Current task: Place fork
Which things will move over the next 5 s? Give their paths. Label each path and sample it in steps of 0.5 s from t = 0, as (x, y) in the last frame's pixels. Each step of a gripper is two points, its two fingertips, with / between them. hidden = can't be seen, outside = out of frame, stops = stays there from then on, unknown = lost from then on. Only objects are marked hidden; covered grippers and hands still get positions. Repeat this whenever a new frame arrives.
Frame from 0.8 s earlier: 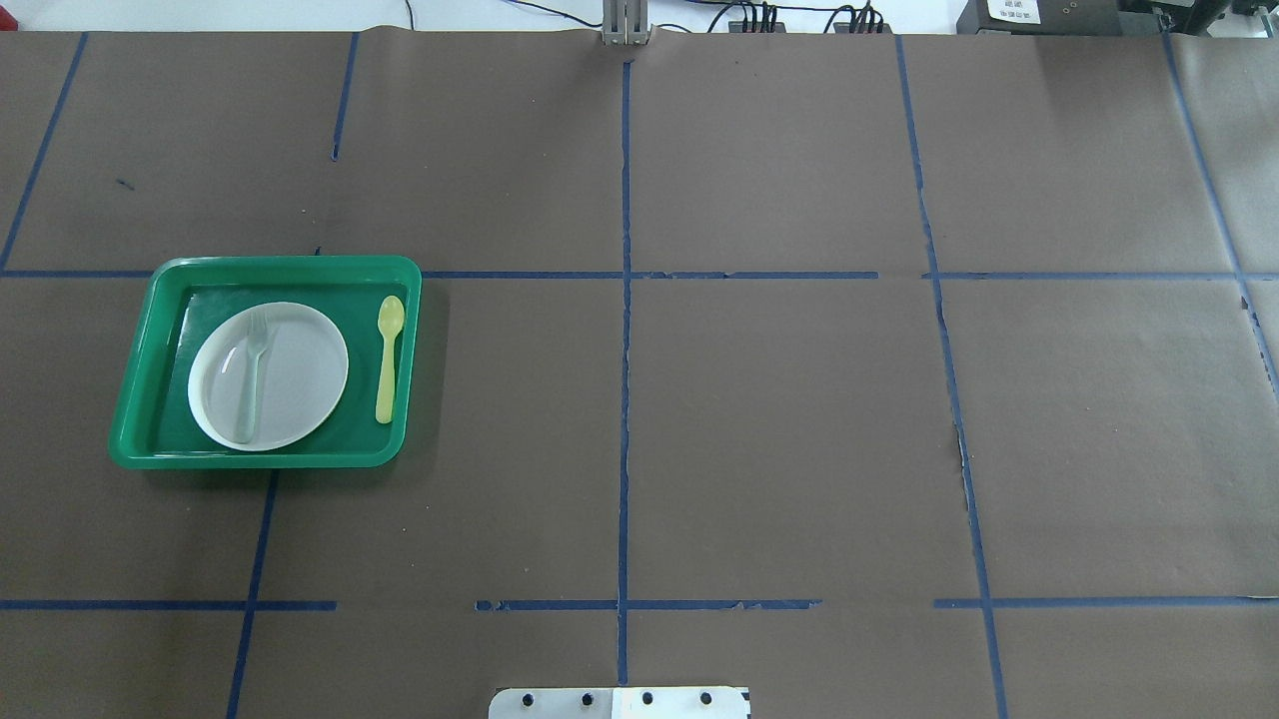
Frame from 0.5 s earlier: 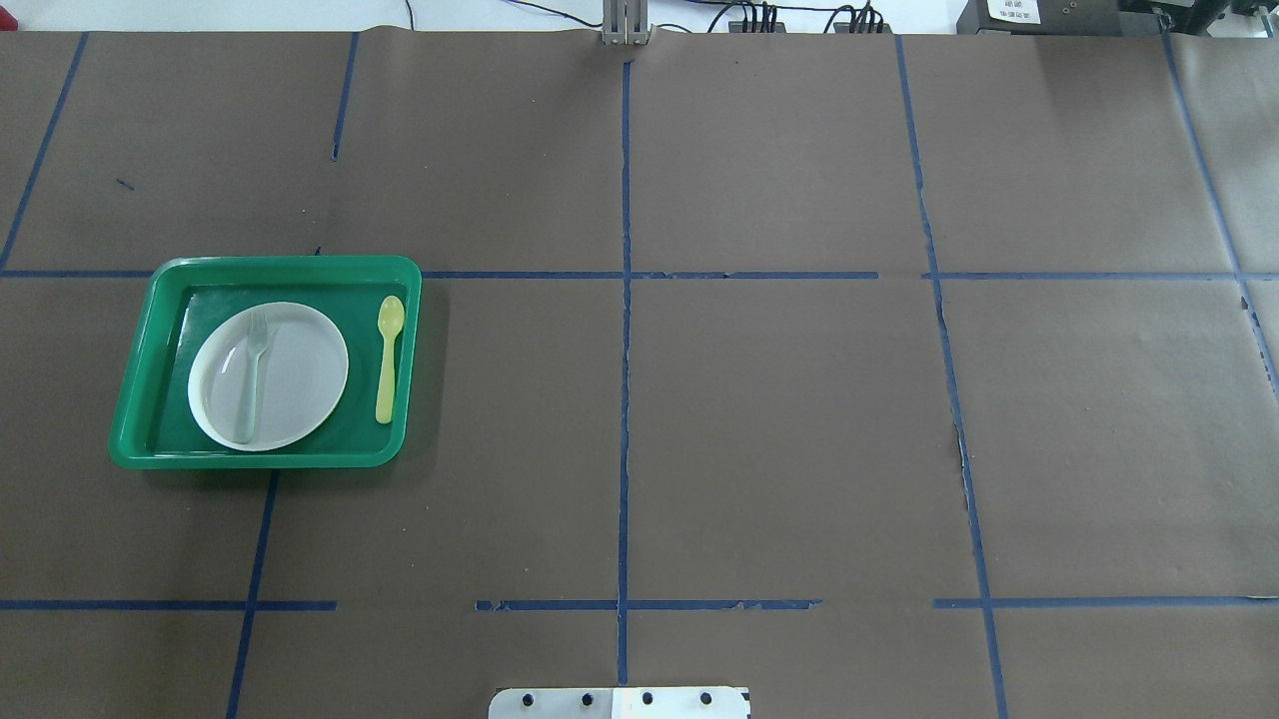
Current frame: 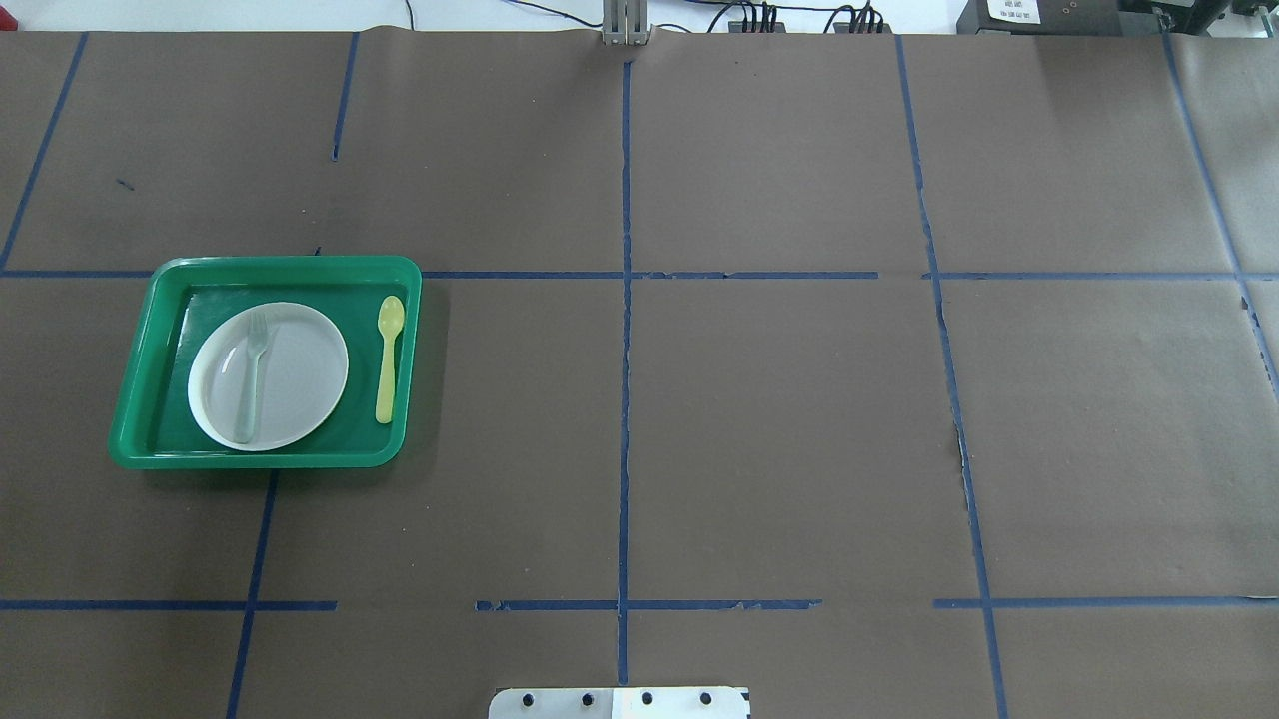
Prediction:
pale green plastic fork: (252, 377) (252, 377) (252, 377) (252, 377) (252, 377) (252, 377) (253, 376) (253, 368) (236, 361) (202, 364) (174, 367)
robot's left gripper: outside outside outside/(60, 294) (136, 331)/(211, 329) (206, 360)/(278, 353) (219, 378)/(286, 373) (238, 381)/(273, 379) (253, 378)/(265, 377) (217, 354)/(229, 354) (150, 354)/(163, 355) (137, 359)/(171, 361)

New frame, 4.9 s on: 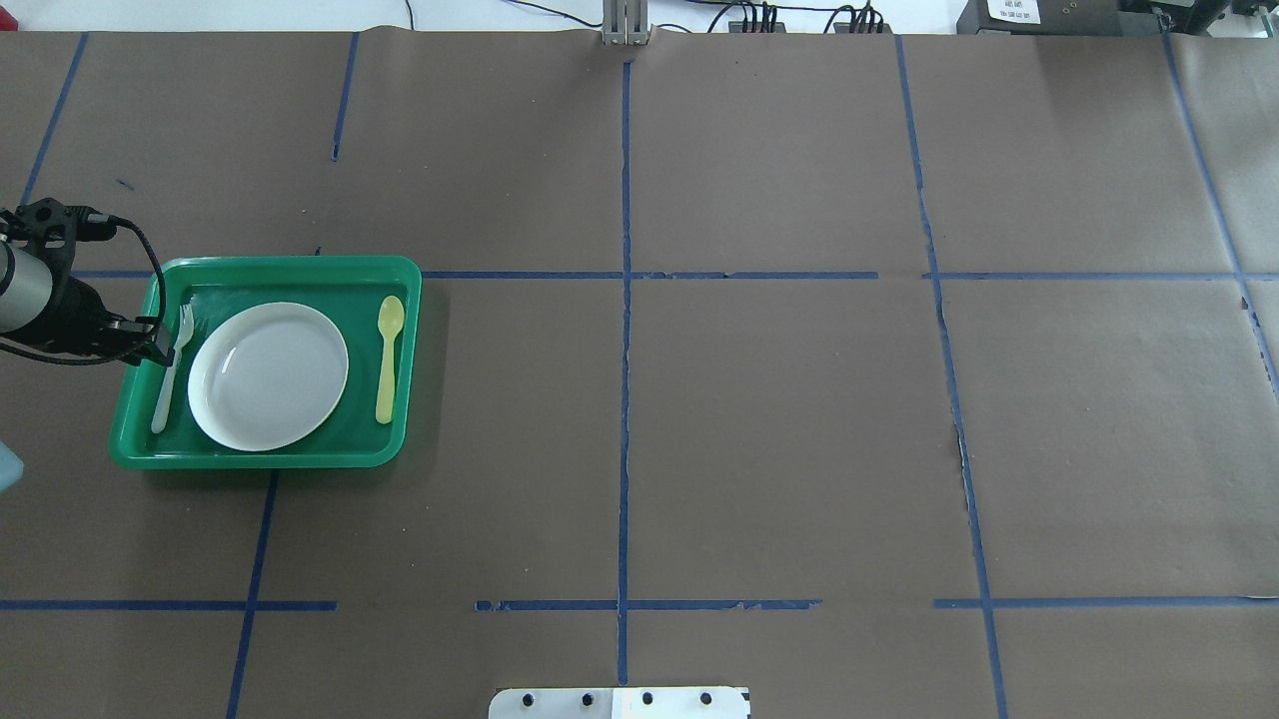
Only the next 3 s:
robot's left gripper: (145, 359)/(166, 360) (98, 350)/(171, 352) outside/(41, 326) outside outside stops

